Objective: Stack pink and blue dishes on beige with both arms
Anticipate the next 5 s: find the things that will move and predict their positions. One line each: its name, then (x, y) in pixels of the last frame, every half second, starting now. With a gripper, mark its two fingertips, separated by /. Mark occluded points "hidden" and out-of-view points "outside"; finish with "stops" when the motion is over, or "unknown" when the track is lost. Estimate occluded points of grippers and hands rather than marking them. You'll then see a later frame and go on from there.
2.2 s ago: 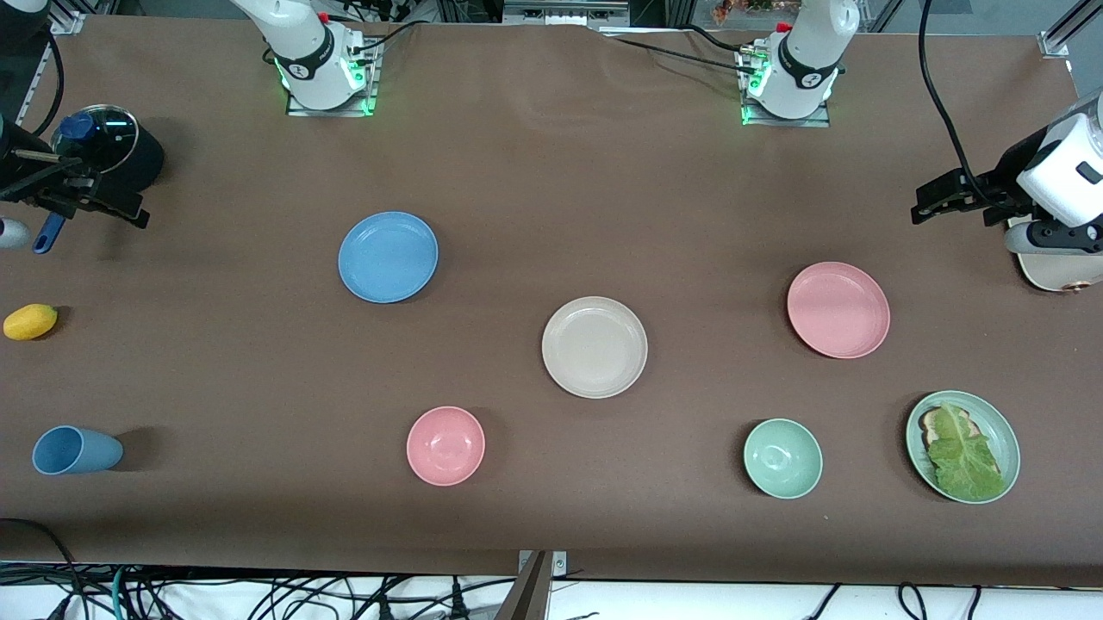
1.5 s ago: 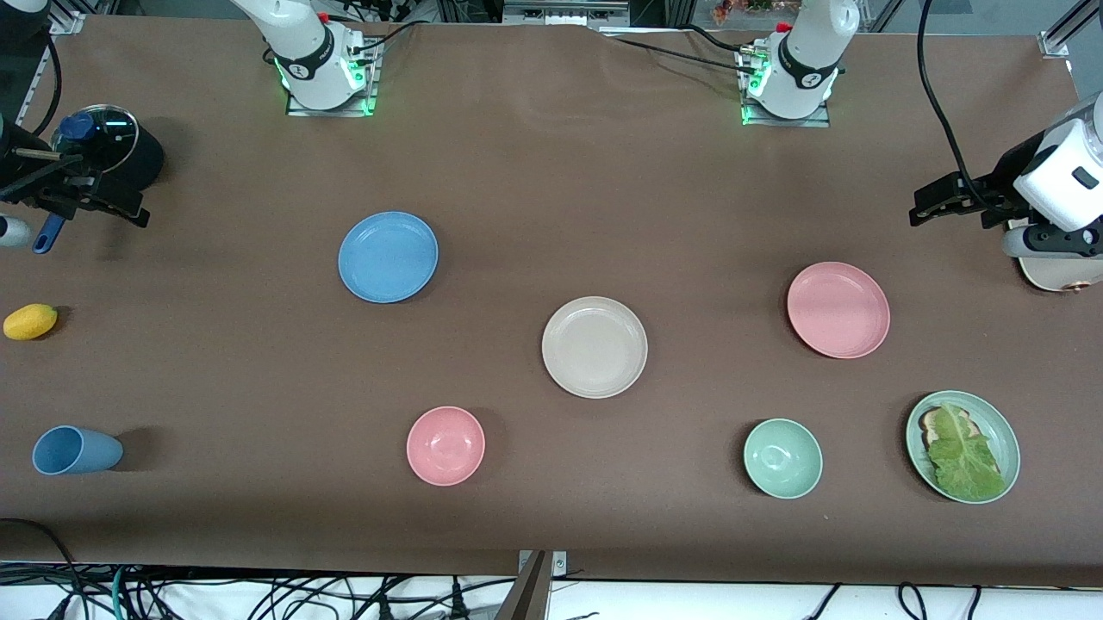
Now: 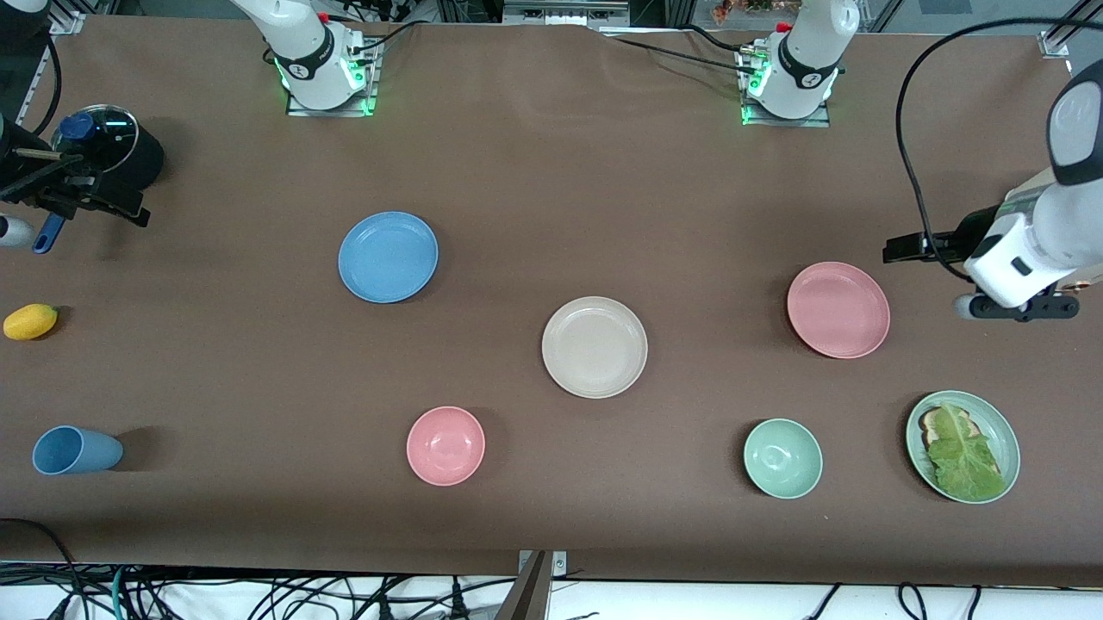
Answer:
pink plate: (838, 310) (838, 310) (838, 310) (838, 310) (838, 310) (838, 310) (838, 310) (838, 310) (839, 321) (831, 322) (779, 321)
robot's left gripper: (887, 255)/(946, 255) (882, 293)/(932, 291) (899, 313)/(941, 317) (896, 312)/(930, 320) (882, 311)/(912, 318) (871, 316)/(899, 321) (871, 321)/(897, 323) (876, 324)/(886, 325) (880, 325)/(882, 325) (874, 327)/(876, 327) (833, 328)/(835, 329)

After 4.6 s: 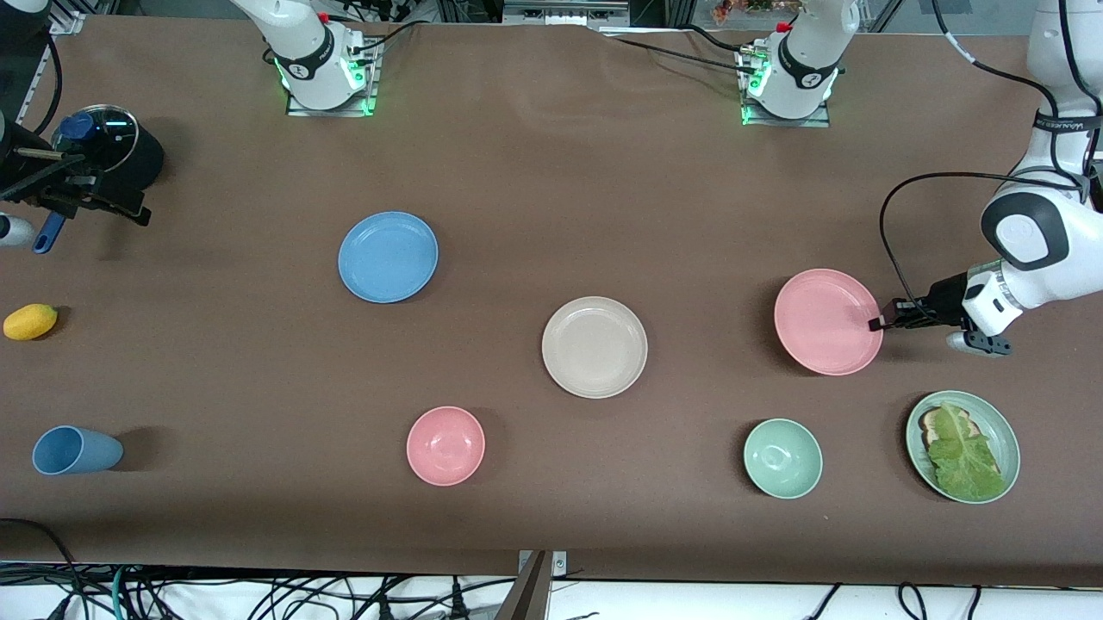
pink plate: (827, 322) (769, 320) (703, 317) (640, 314) (597, 320) (591, 329) (591, 335) (594, 341) stops
robot's left gripper: (871, 327)/(873, 328) (818, 328)/(820, 328) (743, 321)/(745, 322) (687, 315)/(689, 315) (646, 320)/(649, 320) (636, 328)/(639, 328) (638, 335)/(640, 335) (639, 336)/(642, 336) (633, 340)/(654, 341) (633, 340)/(674, 341) (693, 311)/(742, 317)
robot's right gripper: (79, 213)/(145, 220) (79, 213)/(145, 220) (79, 213)/(145, 220) (79, 213)/(145, 220) (79, 213)/(145, 220) (79, 213)/(145, 220) (79, 213)/(145, 220) (79, 213)/(145, 220) (79, 213)/(145, 220) (91, 213)/(156, 219) (203, 238)/(262, 235)

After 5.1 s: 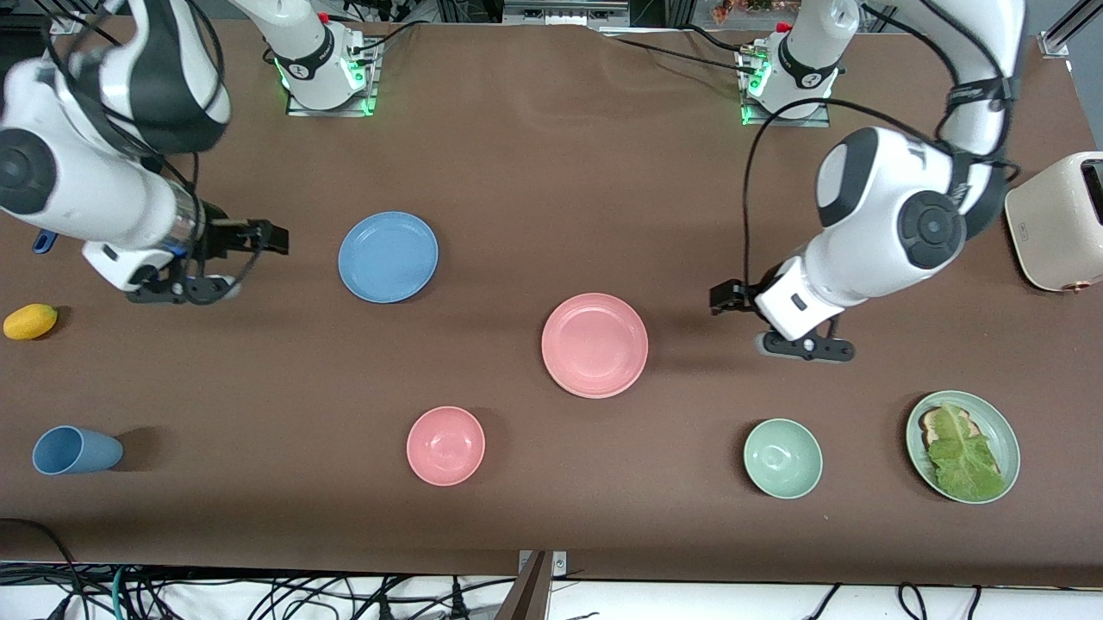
blue plate: (388, 257) (388, 257) (388, 257) (388, 257) (390, 257) (392, 258) (399, 263) (415, 281) (534, 322) (588, 339) (595, 344)
robot's left gripper: (717, 309)/(770, 316) (804, 313)/(861, 327) (886, 307)/(947, 323) (938, 297)/(1000, 311) (932, 273)/(996, 281) (946, 236)/(1012, 244) (949, 238)/(1014, 239) (952, 235)/(1018, 233) (949, 233)/(1014, 232) (956, 231)/(1025, 232) (947, 230)/(1016, 232)
robot's right gripper: (228, 254)/(284, 251) (277, 266)/(323, 264) (302, 260)/(345, 258) (316, 259)/(355, 258) (334, 260)/(358, 258) (346, 259)/(348, 259) (348, 263)/(350, 262) (363, 276)/(365, 276) (486, 305)/(488, 305) (550, 320)/(552, 321) (547, 324)/(549, 325)

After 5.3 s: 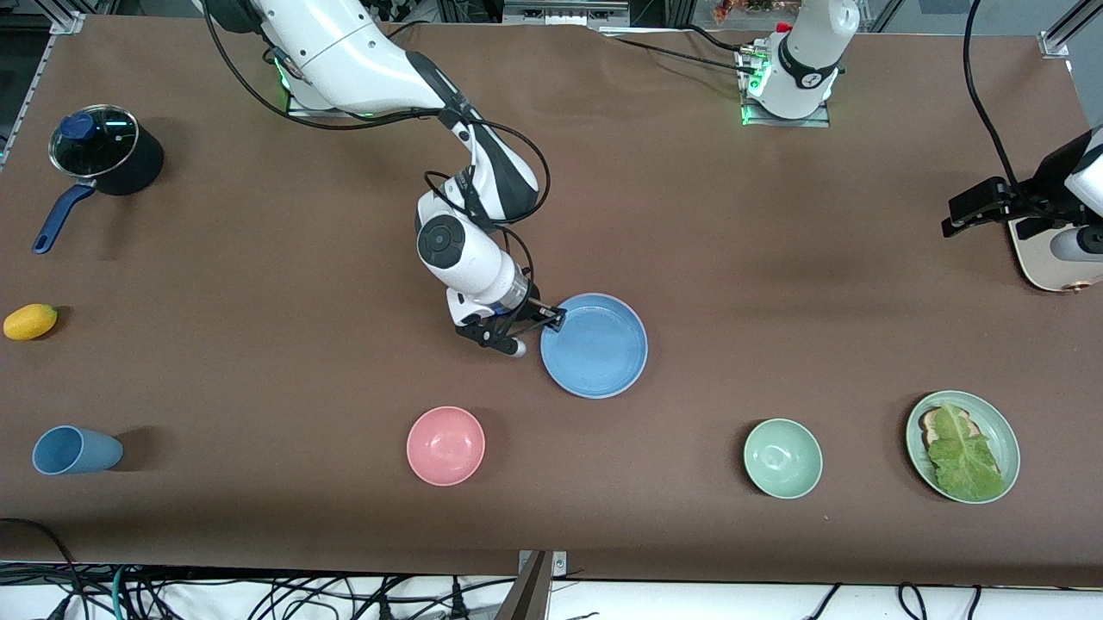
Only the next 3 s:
robot's right gripper: (539, 322)/(556, 328) (478, 319)/(523, 332) (325, 291)/(380, 292) (178, 261)/(238, 258) (126, 239)/(193, 236) (119, 209)/(184, 210) (114, 203)/(181, 204)

